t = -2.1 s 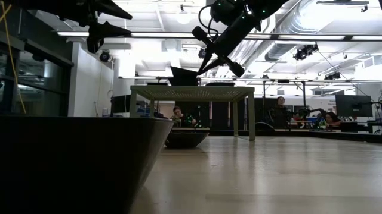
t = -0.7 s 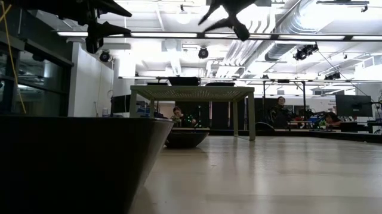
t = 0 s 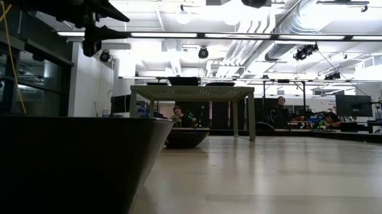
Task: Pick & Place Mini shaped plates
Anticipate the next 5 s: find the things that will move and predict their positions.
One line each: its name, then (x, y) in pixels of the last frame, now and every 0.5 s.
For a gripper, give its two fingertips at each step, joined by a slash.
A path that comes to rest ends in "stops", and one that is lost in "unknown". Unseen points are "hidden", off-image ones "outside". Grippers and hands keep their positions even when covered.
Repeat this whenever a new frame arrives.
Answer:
shallow rounded black dish: (184, 140) (184, 140) (184, 140) (184, 140) (184, 140) (184, 140) (184, 140) (184, 139) (183, 139) (183, 139) (178, 99)
robot's left gripper: (128, 35)/(129, 21) (127, 35)/(129, 21) (127, 35)/(128, 21) (125, 40)/(127, 26) (125, 40)/(126, 26) stops
robot's right gripper: outside outside (241, 58)/(249, 71) (193, 97)/(202, 108) (193, 112)/(204, 120) (203, 123)/(213, 129) (201, 134)/(212, 140) (201, 134)/(209, 139) (205, 136)/(205, 136) (205, 136)/(205, 137) (198, 117)/(198, 117)

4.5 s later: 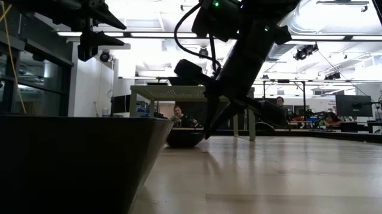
shallow rounded black dish: (183, 139) (178, 99) (174, 59) (189, 13) (201, 4) (209, 6) (218, 24) (222, 43) (221, 57) (223, 65) (223, 63)
robot's right gripper: (205, 136)/(205, 137) (198, 117)/(198, 117) (195, 73)/(195, 73) (204, 19)/(204, 19) (216, 12)/(216, 12) (217, 12)/(217, 12) (232, 32)/(232, 32) (230, 54)/(230, 54) (228, 63)/(228, 63) (231, 75)/(231, 75) (227, 55)/(227, 55)

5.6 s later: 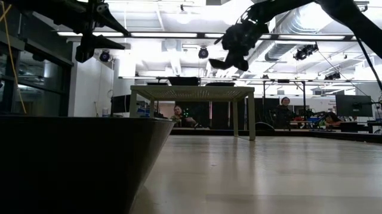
shallow rounded black dish: (221, 64) (223, 70) (223, 74) (224, 83) stops
robot's left gripper: (125, 47)/(129, 34) (125, 47)/(129, 35) (125, 47)/(129, 35) (125, 47)/(129, 34) (125, 47)/(129, 34) (125, 47)/(129, 34) (125, 47)/(129, 34) (125, 47)/(128, 34) (124, 45)/(128, 32) (122, 40)/(124, 25) (113, 29)/(113, 11)
robot's right gripper: (225, 66)/(225, 66) (226, 67)/(226, 67) (223, 71)/(223, 71) (224, 80)/(224, 80) (222, 80)/(222, 80) (223, 80)/(223, 80) (224, 80)/(224, 81) (225, 76)/(225, 79) (227, 50)/(227, 55) (238, 16)/(238, 24) outside/(264, 7)

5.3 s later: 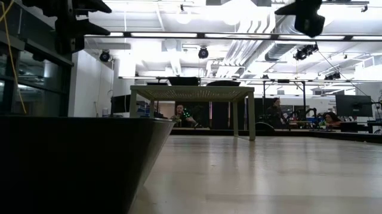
black angular bowl: (66, 165) (66, 165) (66, 165) (66, 165) (66, 165) (66, 165) (66, 165) (66, 165) (66, 165) (71, 165) (85, 163)
robot's left gripper: (110, 33)/(111, 13) (135, 30)/(139, 9) (158, 24)/(165, 3) (167, 17)/outside (140, 14)/outside (129, 18)/outside (98, 25)/outside (91, 95)/(76, 71) (87, 128)/(70, 113) (81, 131)/(72, 125) (76, 127)/(76, 127)
robot's right gripper: outside/(275, 14) outside/(288, 15) (318, 16)/(311, 29) (308, 29)/(301, 42) (307, 37)/(299, 47) (306, 38)/(299, 48) (306, 39)/(299, 49) (306, 41)/(299, 51) stops

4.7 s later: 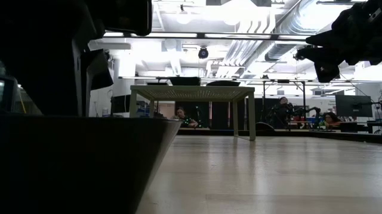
black angular bowl: (73, 165) (93, 162) (210, 26) (246, 4) (223, 5) (201, 19) (191, 36) (191, 52) (191, 68) (189, 73) (186, 74)
robot's left gripper: (79, 129)/(75, 126) (74, 125)/(74, 125) (156, 28)/(156, 28) outside (209, 14)/(209, 14) (173, 22)/(173, 22) (174, 31)/(174, 31) (179, 50)/(179, 50) (178, 64)/(178, 64) (175, 69)/(175, 69) (170, 71)/(170, 71)

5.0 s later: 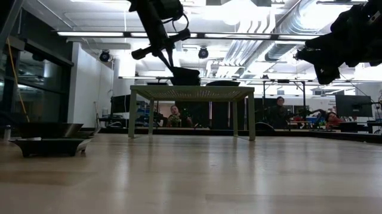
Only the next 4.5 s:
black angular bowl: (186, 74) (190, 77) (191, 79) stops
robot's left gripper: (170, 71)/(170, 71) (175, 74)/(175, 74) (172, 76)/(177, 74) (176, 74)/(183, 71) (172, 58)/(179, 54) (132, 29)/(139, 24) (114, 46)/(121, 39) (72, 67)/(80, 59) outside outside

